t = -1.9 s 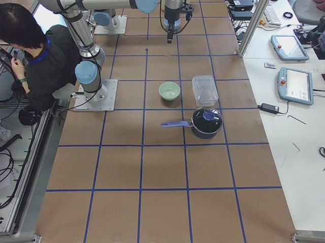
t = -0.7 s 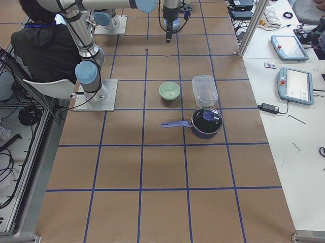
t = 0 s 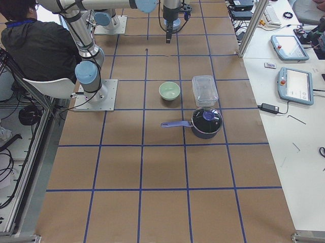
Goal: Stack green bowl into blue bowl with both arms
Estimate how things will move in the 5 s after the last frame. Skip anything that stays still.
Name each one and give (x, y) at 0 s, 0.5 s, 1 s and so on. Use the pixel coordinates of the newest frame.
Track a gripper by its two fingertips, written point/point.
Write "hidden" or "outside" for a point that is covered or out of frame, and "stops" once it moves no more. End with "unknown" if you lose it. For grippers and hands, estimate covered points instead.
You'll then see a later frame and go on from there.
blue bowl: (172, 24) (172, 24) (172, 24) (172, 24) (172, 24) hidden hidden (173, 31) (173, 47) (172, 49) (171, 52)
robot's left gripper: outside outside outside outside (170, 9)/(170, 15) (168, 18)/(169, 22) (169, 22)/(169, 22) (171, 27)/(171, 27) (169, 43)/(170, 43) (168, 47)/(168, 47) (168, 43)/(170, 47)
robot's right gripper: (169, 33)/(168, 43) (169, 33)/(168, 43) (169, 33)/(168, 43) (171, 35)/(170, 45) (178, 50)/(177, 61) (174, 65)/(174, 77) (169, 79)/(169, 90) (169, 89)/(168, 100) (169, 92)/(168, 104) (168, 95)/(167, 104) (168, 98)/(167, 101)

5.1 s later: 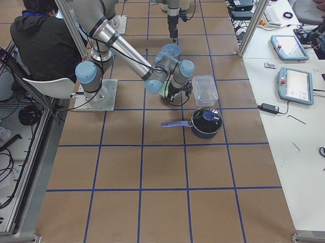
green bowl: (170, 91) (172, 79) (174, 67) (174, 58) (173, 54) (171, 50) stops
robot's left gripper: (171, 40)/(173, 43) (177, 10)/(178, 17) outside stops
robot's right gripper: (168, 99)/(167, 100) (169, 94)/(169, 94) (172, 75)/(172, 75) (169, 58)/(169, 59) (169, 53)/(169, 54) (170, 53)/(170, 53) (171, 54)/(171, 54) (172, 52)/(171, 57) (177, 47)/(176, 56) (185, 42)/(183, 52) (183, 36)/(180, 46)

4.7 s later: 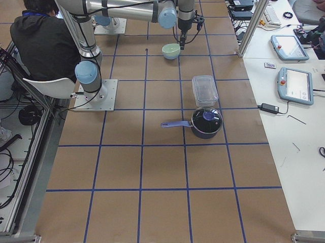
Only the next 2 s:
robot's right gripper: (184, 39)/(182, 49) (184, 34)/(181, 45) (177, 31)/(174, 41) (172, 31)/(170, 40) (172, 31)/(170, 40)

